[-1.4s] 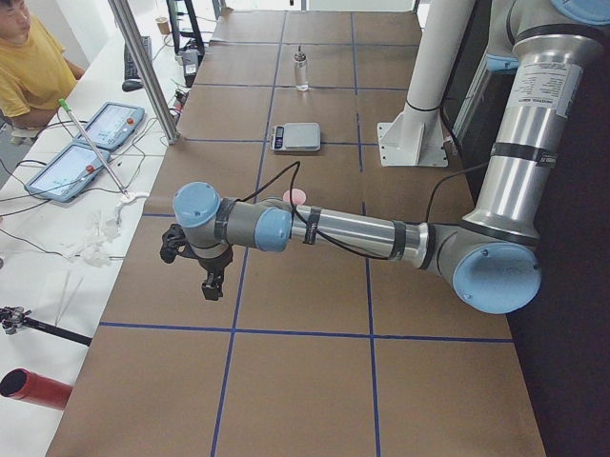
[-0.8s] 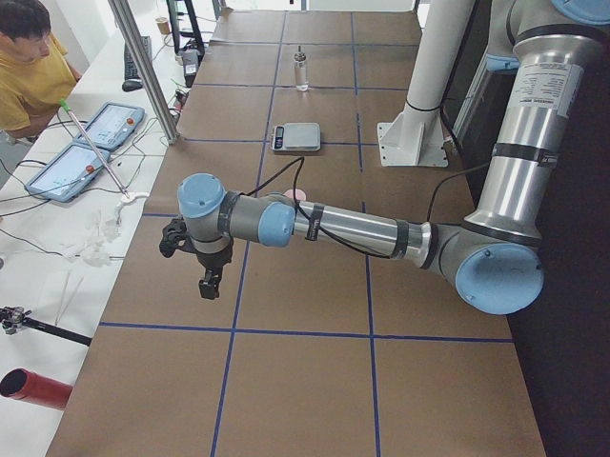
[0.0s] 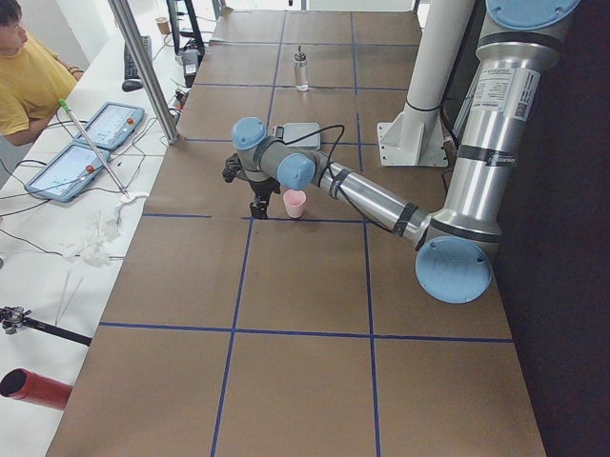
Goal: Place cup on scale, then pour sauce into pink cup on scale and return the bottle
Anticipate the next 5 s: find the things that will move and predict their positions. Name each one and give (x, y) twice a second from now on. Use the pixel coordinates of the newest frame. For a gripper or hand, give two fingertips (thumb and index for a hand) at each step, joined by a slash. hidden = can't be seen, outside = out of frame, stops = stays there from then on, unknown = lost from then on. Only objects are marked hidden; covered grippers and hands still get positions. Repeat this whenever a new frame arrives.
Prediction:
pink cup: (295, 204) (295, 204) (295, 204) (294, 199) (293, 190) (293, 180) (296, 161) (300, 140) (303, 124) stops
human hand (person's right) on the left: outside outside (74, 62)/(84, 64) (75, 64)/(84, 66) (77, 67)/(85, 70) (79, 71)/(86, 73) stops
human hand (person's left) on the right: outside outside (78, 57)/(89, 59) (77, 59)/(88, 61) (76, 62)/(86, 64) (75, 65)/(84, 67) stops
robot's left gripper: (269, 214)/(281, 191) (285, 209)/(295, 187) (286, 215)/(296, 194) (288, 218)/(297, 198) (289, 217)/(295, 206) (292, 199)/(293, 198) (296, 147)/(296, 147) (305, 127)/(305, 127) (306, 127)/(306, 127) (305, 128)/(305, 128) (303, 127)/(302, 122)
robot's right gripper: (294, 5)/outside (294, 8)/(291, 1) (295, 9)/(292, 2) (296, 9)/(293, 3) (296, 10)/(293, 3) (295, 10)/(292, 3) (295, 10)/(292, 5) (296, 15)/(292, 11) (295, 18)/(292, 14) stops

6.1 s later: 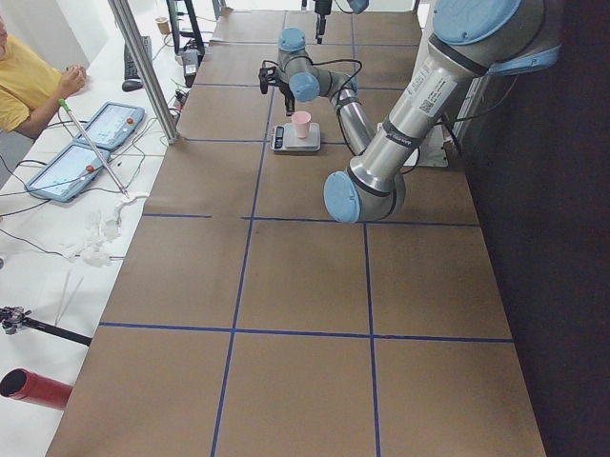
robot's left gripper: (290, 117)/(290, 110) (284, 126)/(285, 118) (283, 129)/(284, 120) (284, 129)/(285, 119) stops
robot's right gripper: (322, 45)/(321, 40) (322, 65)/(323, 59) (315, 69)/(317, 62) (314, 73)/(315, 63) (311, 72)/(312, 62) (310, 73)/(310, 61) (307, 73)/(308, 63) (301, 71)/(302, 60) (297, 73)/(298, 62) (296, 75)/(297, 64) (292, 69)/(293, 61)

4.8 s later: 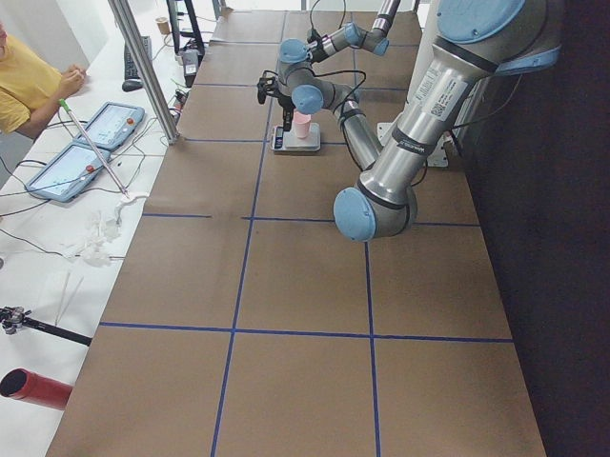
human hand (person's right) on the left: (78, 71)/(86, 74) (78, 71)/(86, 74) (78, 71)/(86, 74) (79, 71)/(86, 73) (79, 71)/(87, 72) (78, 71)/(85, 73) (76, 71)/(82, 74) (77, 72)/(83, 74) (77, 73)/(85, 74) (77, 73)/(85, 74) (48, 51)/(55, 49)
robot's left gripper: (288, 131)/(289, 120) (289, 127)/(290, 116) (287, 125)/(288, 114) (284, 121)/(285, 110) (280, 122)/(281, 110) (269, 142)/(273, 130) stops
robot's right gripper: (294, 72)/(295, 64) (289, 69)/(288, 59) (285, 76)/(284, 64) (285, 78)/(283, 64) (291, 82)/(288, 67) (294, 84)/(289, 69) (293, 90)/(288, 76) stops

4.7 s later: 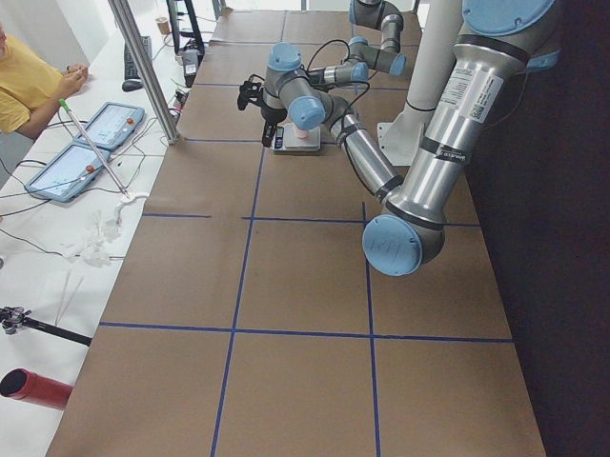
human hand (person's right) on the left: (77, 72)/(85, 73) (31, 39)/(37, 34) (29, 37)/(35, 32) (54, 54)/(61, 53) (76, 70)/(83, 71) (77, 72)/(84, 74) (77, 75)/(85, 77) (75, 74)/(83, 75) (75, 74)/(82, 75) (74, 74)/(82, 75) (71, 72)/(78, 72)
robot's right gripper: (292, 88)/(285, 77) (291, 87)/(285, 76) (291, 87)/(285, 75) (296, 96)/(293, 81) (297, 94)/(296, 80) (298, 86)/(298, 76) (298, 78)/(299, 68) (299, 77)/(300, 68) (299, 78)/(301, 69) (300, 78)/(302, 66) (305, 74)/(306, 62)

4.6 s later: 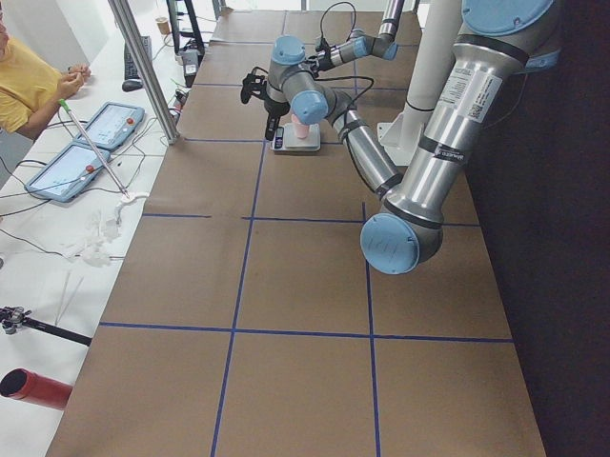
human hand (person's right) on the left: (74, 74)/(82, 75) (71, 72)/(77, 72) (67, 69)/(73, 69) (63, 67)/(69, 66) (60, 67)/(66, 65) (57, 66)/(63, 64) (54, 66)/(61, 63) stops
human hand (person's left) on the right: (80, 68)/(90, 70) (76, 66)/(85, 69) (72, 64)/(80, 68) (68, 63)/(76, 66) (66, 61)/(73, 64) (64, 60)/(71, 62) stops
robot's left gripper: (270, 140)/(274, 127) (270, 140)/(274, 126) (270, 139)/(274, 126) (270, 142)/(274, 129) (264, 165)/(271, 153) (249, 202)/(258, 190) (229, 245)/(240, 231) (223, 278)/(237, 255) (236, 309)/(249, 280) (223, 305)/(236, 273) (225, 305)/(236, 273)
robot's right gripper: (300, 77)/(302, 65) (306, 74)/(307, 63) (313, 74)/(314, 62) (324, 69)/(323, 56) (316, 55)/(313, 42) (302, 32)/(298, 22) (290, 11)/(287, 3) (290, 1)/outside (298, 2)/outside (297, 4)/outside (293, 5)/outside

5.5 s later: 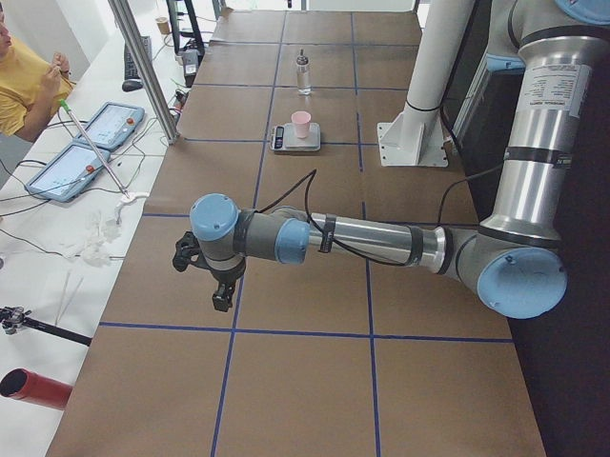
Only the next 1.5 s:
robot's left gripper: (228, 304)/(239, 272) (240, 291)/(251, 258) (254, 273)/(268, 242) (267, 265)/(281, 234)
robot's right gripper: (293, 7)/outside (290, 9)/(286, 1) (285, 7)/outside outside

